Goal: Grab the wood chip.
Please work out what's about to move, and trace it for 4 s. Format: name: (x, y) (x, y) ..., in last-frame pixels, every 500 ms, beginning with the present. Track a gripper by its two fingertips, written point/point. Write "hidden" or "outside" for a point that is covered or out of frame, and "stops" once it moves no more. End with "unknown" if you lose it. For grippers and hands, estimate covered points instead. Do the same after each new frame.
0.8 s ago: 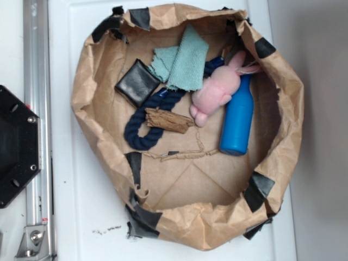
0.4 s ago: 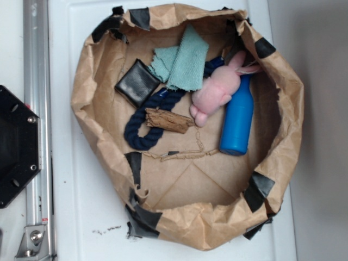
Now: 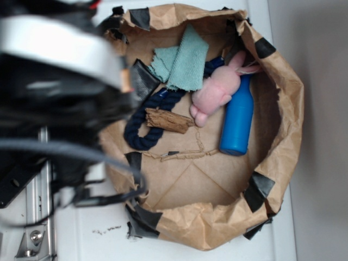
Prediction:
dark blue rope: (162, 109) (162, 109) (162, 109) (161, 109) (158, 110) (155, 112) (152, 115) stops
black robot gripper: (76, 155)/(76, 82) (145, 137)/(148, 72) (178, 141)/(183, 84) (179, 144)/(183, 91) (171, 141)/(176, 97) (164, 138)/(168, 102) (160, 130)/(163, 113) (158, 131)/(161, 114) (166, 132)/(168, 113)

